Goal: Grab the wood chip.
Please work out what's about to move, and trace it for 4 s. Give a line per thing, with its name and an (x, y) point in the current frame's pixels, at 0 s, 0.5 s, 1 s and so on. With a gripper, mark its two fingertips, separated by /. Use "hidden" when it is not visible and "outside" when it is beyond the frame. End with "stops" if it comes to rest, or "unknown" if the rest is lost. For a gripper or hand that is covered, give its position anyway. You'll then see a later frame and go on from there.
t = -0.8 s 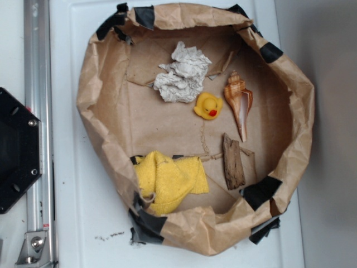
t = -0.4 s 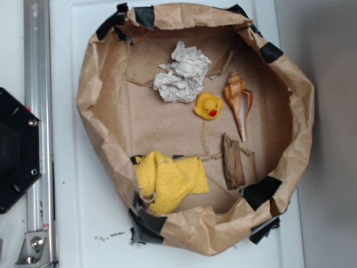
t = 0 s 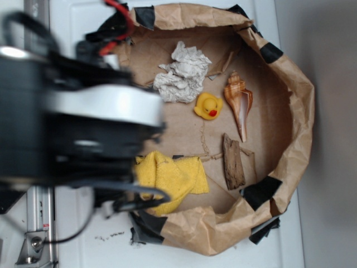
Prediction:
robot's right gripper: (115, 91)/(127, 159) (193, 80)/(183, 139) (224, 81)/(198, 129) (244, 105)/(215, 145) (249, 126)/(218, 163) (250, 138)/(218, 171) (254, 140)/(230, 167) (255, 130)/(242, 154) (246, 127)/(235, 150)

